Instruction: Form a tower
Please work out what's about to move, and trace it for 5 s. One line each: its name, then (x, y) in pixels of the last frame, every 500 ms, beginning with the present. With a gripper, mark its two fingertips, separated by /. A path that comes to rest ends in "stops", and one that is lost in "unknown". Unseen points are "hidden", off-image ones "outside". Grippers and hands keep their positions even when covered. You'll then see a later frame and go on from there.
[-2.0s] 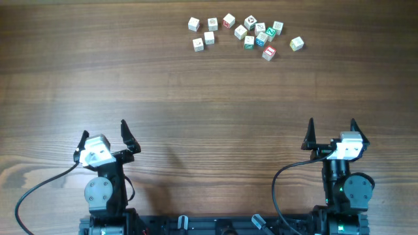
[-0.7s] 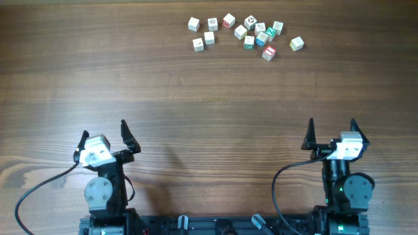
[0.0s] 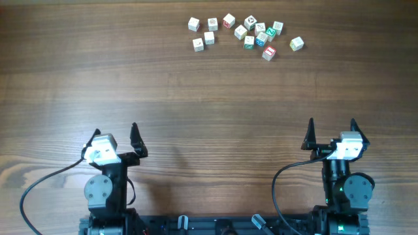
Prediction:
robot's left gripper: (100, 131)/(134, 125) (116, 137)/(147, 134) (120, 132)/(151, 131) (128, 112)/(157, 104) (140, 80)/(172, 74) (157, 73)/(187, 67) (179, 50)/(208, 47) (183, 41)/(206, 38) (193, 44)/(200, 43) (224, 67)/(230, 67) (223, 86)/(234, 85)

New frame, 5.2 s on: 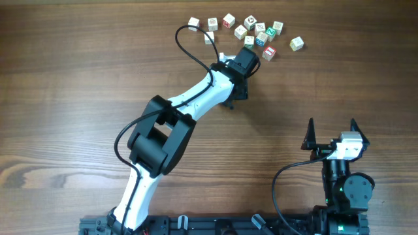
green Z block: (249, 42) (249, 42) (249, 42) (249, 42) hidden hidden hidden hidden hidden (228, 81) (229, 78)
robot's left gripper: (217, 91)/(239, 91) (206, 67)/(241, 69) (118, 94)/(161, 90) (145, 45)/(182, 36) (220, 15)/(250, 16) (239, 44)/(262, 47) (248, 39)/(255, 39) (227, 43)/(234, 44) (221, 82)/(227, 83) (225, 77)/(231, 78) (229, 75)/(235, 76)

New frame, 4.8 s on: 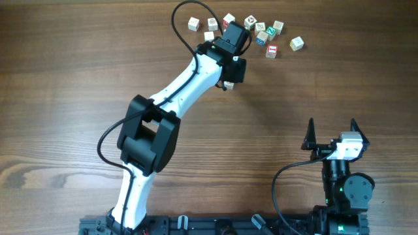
robot's left gripper: (230, 72)/(236, 73) (228, 73)/(235, 74) (223, 73)/(235, 74) (217, 30)/(251, 34) (123, 113)/(167, 114) (83, 158)/(122, 137) (77, 164)/(113, 138) stops
robot's right gripper: (312, 119)/(350, 119) (312, 119)/(350, 119) (312, 119)/(350, 119) (312, 119)/(350, 119) (312, 119)/(350, 119) (312, 119)/(350, 119) (312, 119)/(350, 119) (273, 144)/(287, 131) (270, 63)/(297, 69) (243, 30)/(271, 35) (250, 34)/(269, 41)

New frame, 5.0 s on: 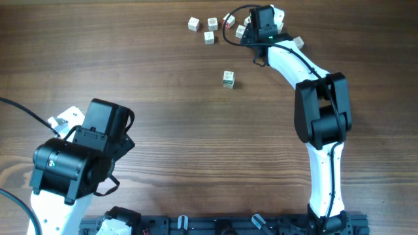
robot's right gripper: (250, 34)/(269, 41) (261, 36)/(268, 38) (239, 41)/(249, 42) (225, 71)/(233, 72) (225, 68)/(233, 70) (224, 69)/(235, 70) (216, 72)/(245, 78) (219, 79)/(241, 84) (225, 80)/(234, 81) (226, 84)/(233, 84) (217, 91)/(224, 92)

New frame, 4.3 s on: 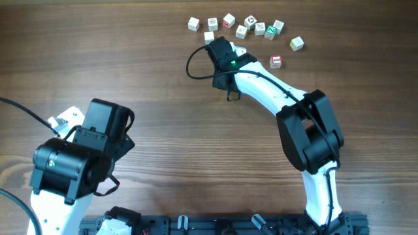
robot's right gripper: (227, 81)/(233, 83) (225, 87)/(232, 87) (215, 92)/(224, 93) (208, 95)/(227, 97) (205, 96)/(232, 98) (201, 57)/(234, 67) (206, 38)/(237, 52) (209, 48)/(242, 59) (192, 66)/(221, 78) (197, 79)/(224, 89) (199, 80)/(222, 89)

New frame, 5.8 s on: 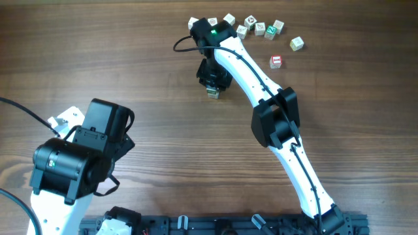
robot's right gripper: (209, 87)/(219, 90) (211, 90)/(218, 90) (212, 91)/(220, 91) (209, 90)/(223, 91) (209, 90)/(223, 90) (208, 88)/(224, 89) (201, 82)/(229, 81) (205, 69)/(233, 72) (206, 78)/(231, 81) (207, 81)/(230, 84) (208, 82)/(228, 83)

